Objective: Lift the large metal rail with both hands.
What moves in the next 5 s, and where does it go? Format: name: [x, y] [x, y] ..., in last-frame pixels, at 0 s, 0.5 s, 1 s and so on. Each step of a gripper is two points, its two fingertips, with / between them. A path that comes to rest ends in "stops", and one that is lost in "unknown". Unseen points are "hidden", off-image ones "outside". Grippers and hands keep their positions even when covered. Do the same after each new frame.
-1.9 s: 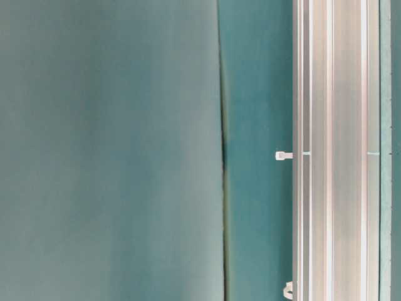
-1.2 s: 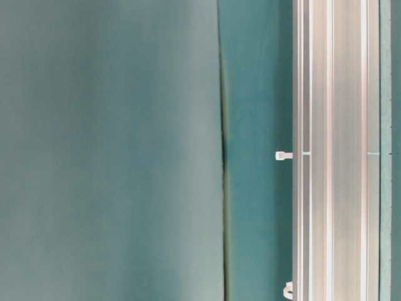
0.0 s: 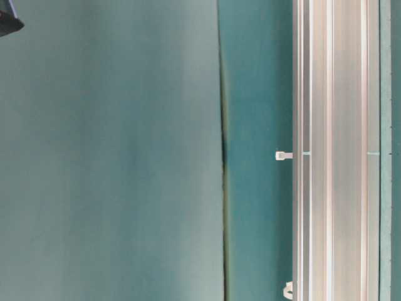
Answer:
large metal rail: [336, 152] [336, 152] [336, 152] [336, 152] [336, 152] [336, 152] [336, 152] [336, 152] [314, 149] [256, 147] [155, 145]

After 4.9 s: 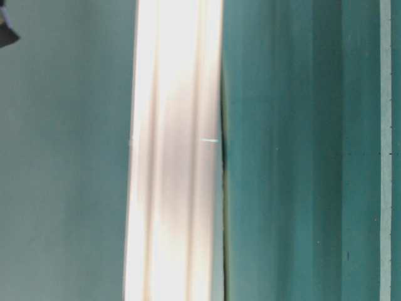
large metal rail: [174, 145] [93, 147] [1, 138] hidden hidden hidden [3, 157] [97, 153] [200, 150] [263, 155] [298, 157]
left gripper: outside outside outside outside outside outside outside outside [227, 300]/[209, 296] [271, 300]/[251, 297] outside

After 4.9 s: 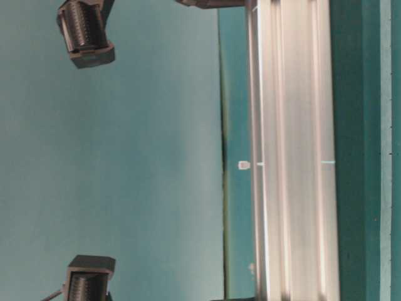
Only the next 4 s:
large metal rail: [293, 158] [310, 154] [324, 152] [330, 151] [332, 152] [335, 153] stops
left gripper: outside outside [350, 299]/[327, 295] [353, 299]/[329, 295] [356, 299]/[332, 296] [360, 300]/[337, 297] [363, 300]/[340, 297] outside outside

